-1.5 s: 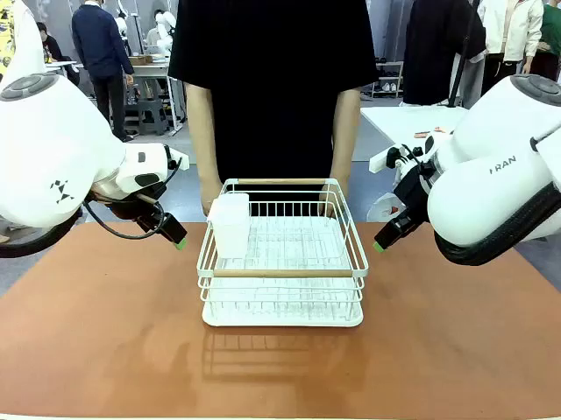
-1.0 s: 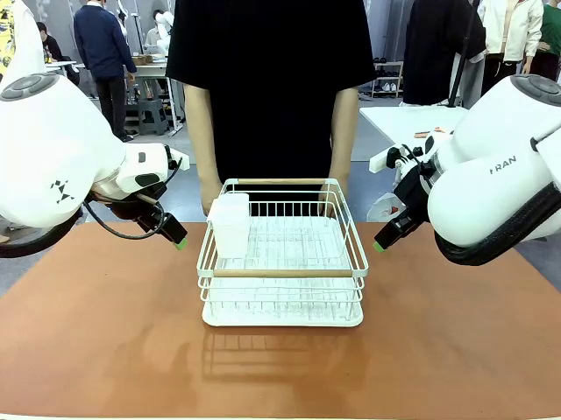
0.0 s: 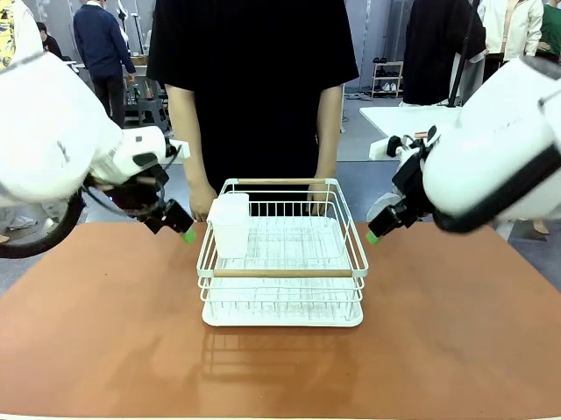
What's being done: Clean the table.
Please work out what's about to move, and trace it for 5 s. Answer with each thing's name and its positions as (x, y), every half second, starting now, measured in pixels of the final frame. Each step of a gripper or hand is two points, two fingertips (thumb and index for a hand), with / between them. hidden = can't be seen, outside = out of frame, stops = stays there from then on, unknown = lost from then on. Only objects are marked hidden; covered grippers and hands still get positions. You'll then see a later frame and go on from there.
pink lint roller: (429, 133) (429, 133) (429, 133) (429, 133) (429, 133) (429, 133) (429, 133) (429, 133) (429, 133) (429, 132) (427, 122)
hand on the left: (213, 214)/(204, 221) (214, 214)/(205, 221) (215, 213)/(206, 221) (214, 213)/(205, 221) (213, 215)/(205, 222) (216, 215)/(208, 223) (223, 212)/(216, 222) (276, 209)/(274, 219) (306, 201)/(314, 212) (318, 192)/(329, 202) (321, 185)/(317, 193)
hand on the right: (309, 208)/(316, 216) (310, 208)/(316, 216) (311, 208)/(317, 216) (310, 208)/(316, 216) (307, 207)/(313, 215) (310, 197)/(316, 205) (319, 178)/(324, 186) (373, 157)/(379, 166) (414, 136)/(425, 141) (428, 129)/(437, 132) (430, 113)/(433, 118)
robot's left gripper: (191, 237)/(161, 229) (112, 144)/(104, 178) outside outside outside outside stops
robot's right gripper: (404, 223)/(372, 235) (451, 187)/(430, 164) outside outside outside stops

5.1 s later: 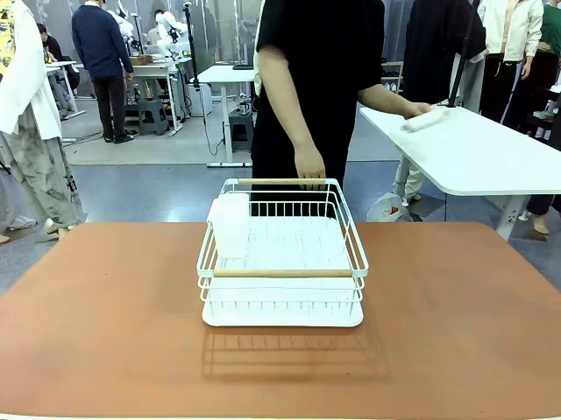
pink lint roller: (426, 119) (347, 117) (268, 115) (237, 119) (190, 132) (153, 139) (131, 141) (117, 145) (108, 146) (102, 146) (97, 147)
hand on the left: (322, 184)/(314, 191) (295, 145)/(293, 154) (267, 107)/(273, 116) (230, 110)/(234, 122) (182, 125)/(171, 136) (148, 130)/(129, 141) (128, 132)/(110, 144) (112, 135)/(94, 147) (103, 136)/(83, 148) (97, 136)/(80, 148) (92, 138)/(75, 149)
hand on the right: (430, 108)/(432, 115) (349, 97)/(353, 106) (269, 85)/(273, 98) (288, 109)/(297, 123) (340, 175)/(347, 185) (357, 209)/(362, 217) (354, 213)/(360, 220) (346, 209)/(352, 217) stops
robot's left gripper: outside outside outside outside outside outside outside outside (10, 89)/outside (49, 100)/(34, 150) (64, 108)/(47, 154)

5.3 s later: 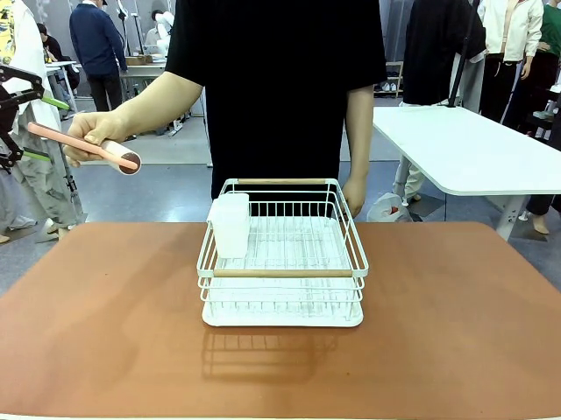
white wire dish rack: (282, 256) (282, 256) (282, 256) (282, 256) (282, 256) (282, 256) (282, 256) (282, 256) (282, 252) (282, 246) (286, 208)
hand on the left: (90, 140)/(74, 151) (91, 140)/(74, 151) (94, 139)/(77, 151) (97, 139)/(80, 150) (100, 138)/(83, 150) (138, 182)/(127, 192) (201, 205)/(194, 213) (210, 206)/(206, 215) (216, 203)/(210, 214) (224, 200)/(215, 213) (229, 173)/(221, 188)
hand on the right: (344, 208)/(351, 217) (344, 208)/(351, 217) (344, 208)/(351, 217) (344, 208)/(351, 217) (345, 208)/(351, 217) (344, 208)/(350, 216) (341, 207)/(347, 215) (342, 203)/(349, 213) (334, 203)/(346, 213) (324, 204)/(340, 213) (328, 177)/(346, 188)
robot's left gripper: (67, 110)/(49, 155) (73, 120)/(58, 157) (80, 128)/(70, 150) (83, 138)/(81, 142) stops

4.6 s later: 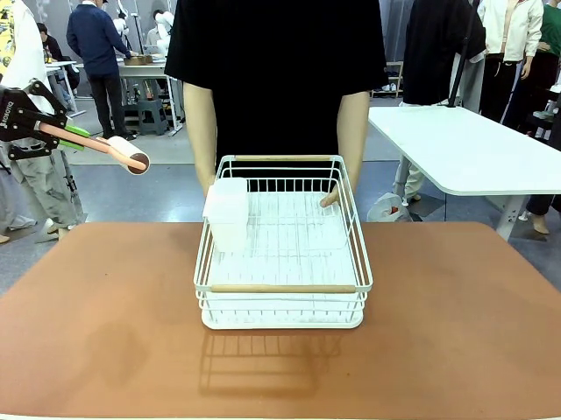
white wire dish rack: (282, 245) (287, 199) (293, 154) (295, 145) (290, 134) (272, 121) (259, 120) (272, 113) (290, 110) (288, 107) (275, 110)
pink lint roller: (104, 149) (104, 150) (104, 150) (87, 157) (92, 184) (96, 194) (112, 210) (140, 234) (159, 247) (164, 250) (167, 252)
hand on the left: (226, 199)/(216, 213) (230, 167)/(222, 182) (234, 134)/(227, 151) (235, 127)/(228, 144) (231, 120)/(224, 136) (216, 112)/(213, 127) (212, 105)/(208, 119) (227, 99)/(224, 113) (245, 100)/(241, 113) (241, 99)/(238, 113) (229, 103)/(227, 118)
hand on the right: (322, 205)/(339, 213) (330, 171)/(348, 182) (338, 136)/(357, 151) (341, 125)/(358, 141) (337, 121)/(348, 134) (309, 106)/(319, 120) (294, 105)/(306, 116) (311, 104)/(323, 112) (322, 105)/(335, 114) (316, 103)/(329, 112) (310, 104)/(322, 114)
robot's left gripper: (86, 136)/(82, 145) (86, 136)/(82, 145) (86, 136)/(82, 145) (69, 140)/(63, 148) (70, 165)/(66, 171) (78, 177)/(74, 183) (89, 187)/(85, 194) (123, 219)/(119, 225) (140, 235)/(139, 238) (148, 237)/(145, 243) (148, 239)/(145, 245)

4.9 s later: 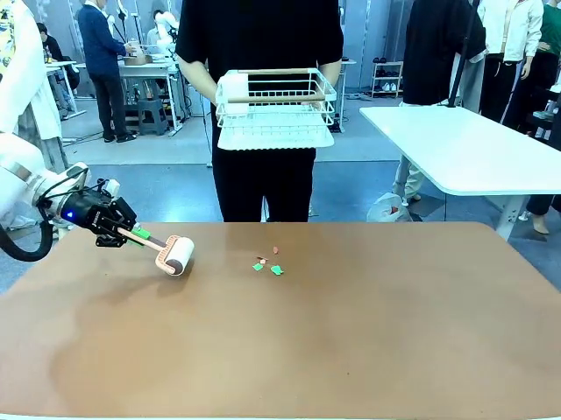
pink lint roller: (165, 251) (176, 254) (186, 258) (197, 261) (215, 261) (233, 262) (251, 265) (241, 261) (224, 255) (207, 250) (191, 244)
large green scrap: (277, 270) (277, 270) (277, 270) (277, 270) (277, 270) (277, 270) (277, 270) (265, 266) (249, 261) (234, 256) hidden
robot's left gripper: (148, 239)/(145, 245) (149, 239)/(146, 245) (165, 246)/(163, 252) (181, 251)/(179, 257) (196, 252)/(193, 258) (216, 253)/(214, 258) (234, 256)/(232, 261) (239, 256)/(236, 263) (217, 231)/(215, 238) (189, 235)/(187, 242) (169, 239)/(167, 245)

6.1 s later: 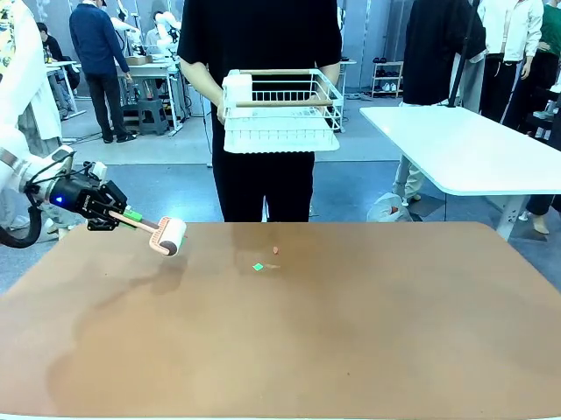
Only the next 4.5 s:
pink lint roller: (158, 233) (180, 239) (202, 246) (224, 251) (247, 252) (267, 252) (285, 255) (299, 253) (282, 222) (244, 197)
large green scrap: hidden hidden hidden hidden (265, 245) (277, 249) hidden hidden hidden hidden
small green scrap: (258, 267) (258, 267) (258, 267) (258, 267) hidden (292, 245) hidden hidden hidden hidden
pinkish brown crumb: (185, 236) hidden hidden hidden (269, 237) hidden hidden hidden hidden hidden
robot's left gripper: (140, 221)/(137, 227) (154, 239)/(151, 245) (175, 241)/(173, 247) (209, 242)/(207, 249) (233, 244)/(230, 251) (250, 245)/(247, 251) (268, 246)/(265, 252) (284, 249)/(281, 255) (264, 215)/(263, 223) (207, 180)/(205, 189)

